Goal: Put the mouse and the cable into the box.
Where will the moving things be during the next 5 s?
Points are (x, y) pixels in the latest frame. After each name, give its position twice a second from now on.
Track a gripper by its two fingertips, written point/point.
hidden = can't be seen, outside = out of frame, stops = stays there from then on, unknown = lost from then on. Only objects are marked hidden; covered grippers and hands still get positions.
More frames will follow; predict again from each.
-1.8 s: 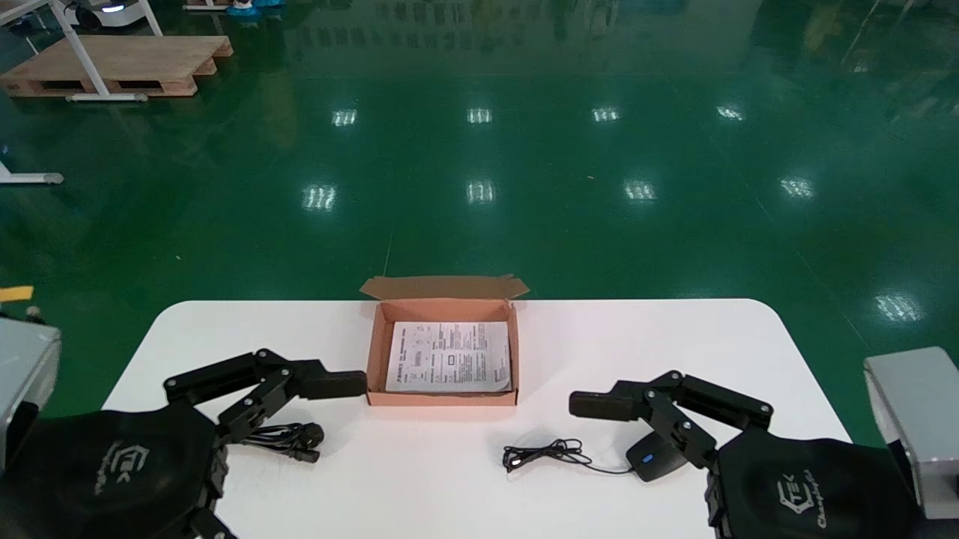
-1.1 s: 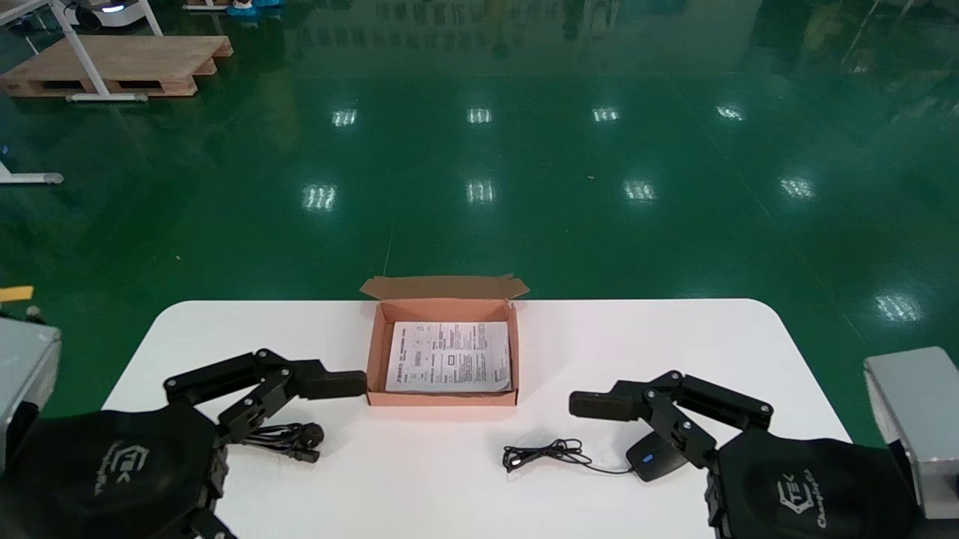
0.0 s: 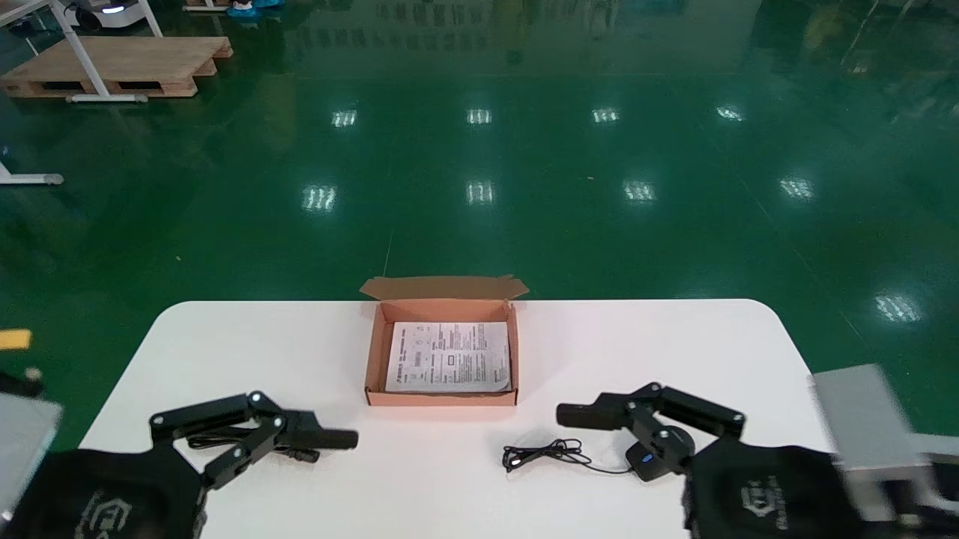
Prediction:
robot's left gripper: outside/(337, 462) (259, 462)/(278, 389) (252, 460)/(271, 395) (246, 453)/(259, 395) (251, 455)/(263, 399) (246, 464)/(260, 407) (246, 463)/(260, 407) (246, 463)/(260, 407) (247, 462)/(261, 407) (251, 456)/(261, 413) (256, 445)/(261, 425)
robot's right gripper: outside/(561, 441) (532, 506)/(546, 428) (519, 496)/(535, 420) (502, 470)/(521, 398) (505, 467)/(524, 394) (511, 473)/(520, 406) (530, 476)/(530, 417) (540, 479)/(538, 422) (542, 478)/(540, 423) (538, 473)/(537, 428) (535, 461)/(534, 440)

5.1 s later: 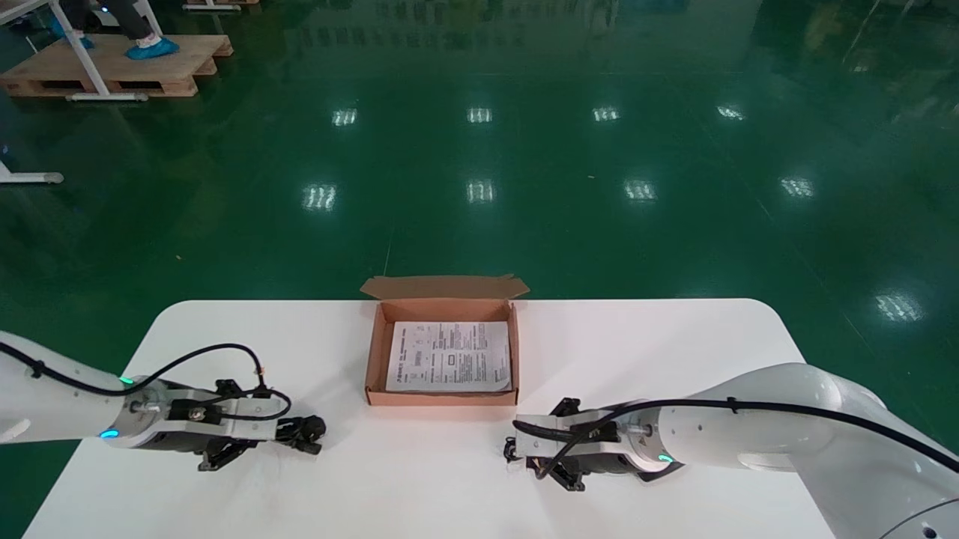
black bundled power cable: (267, 436) (267, 434) (273, 317) (441, 277) (437, 277) (477, 325) (458, 327) (447, 338) (446, 353) stops
black wired mouse: (659, 454) (659, 454) (676, 436) (671, 144) (691, 286) (682, 220) (690, 218) (676, 234) (641, 261) (624, 266) (534, 307)
robot's left gripper: (257, 444)/(261, 427) (257, 438)/(259, 430) (289, 340)/(290, 332) (416, 282)/(416, 274) (433, 285)/(432, 277) (463, 318)/(464, 311) (445, 322)/(447, 315) (445, 330)/(447, 323) (438, 320)/(440, 304) (345, 177)/(322, 143) (315, 154)/(277, 109)
robot's right gripper: (535, 459)/(534, 442) (536, 452)/(536, 447) (611, 333)/(612, 329) (681, 148)/(684, 145) (680, 146)/(683, 142) (680, 146)/(683, 142) (680, 146)/(683, 142) (680, 146)/(684, 142) (679, 145)/(682, 142) (645, 151)/(648, 147) (526, 186)/(527, 182)

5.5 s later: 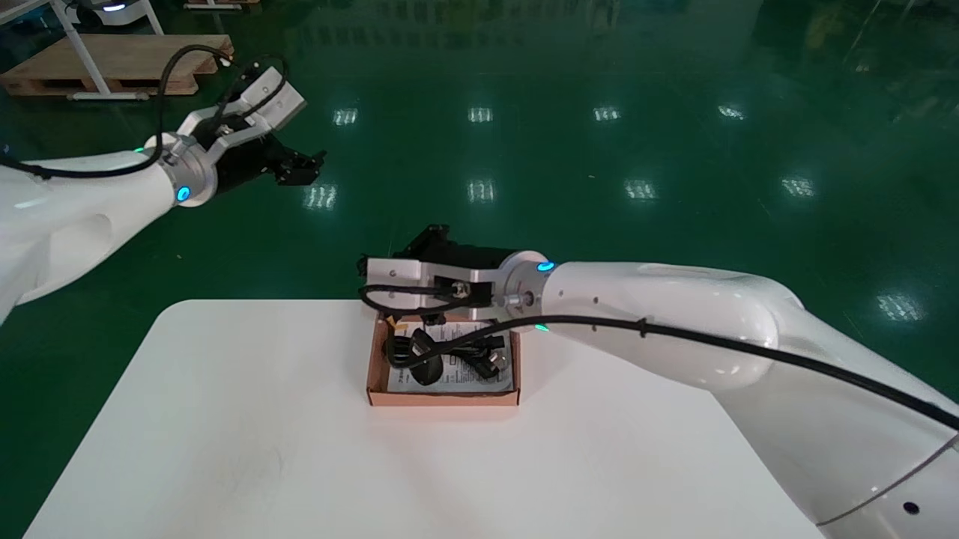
black wired mouse: (426, 358) (433, 368) (456, 368) (464, 368) (466, 378) stops
robot's left gripper: (316, 155)/(275, 108) (316, 155)/(275, 108) (316, 155)/(275, 108) (316, 155)/(275, 108) (316, 155)/(275, 108) (317, 156)/(276, 110) (352, 189)/(310, 148) (382, 225)/(342, 184) (391, 281)/(356, 227) (369, 434)/(356, 332) outside/(346, 428)
robot's right gripper: (415, 262)/(415, 257) (413, 279)/(414, 275) (433, 304)/(434, 300) (447, 300)/(448, 295) (449, 315)/(453, 299) (466, 383)/(482, 346) (473, 431)/(501, 378) (498, 462)/(525, 390) (563, 538)/(573, 415) outside/(586, 425) outside/(587, 425)

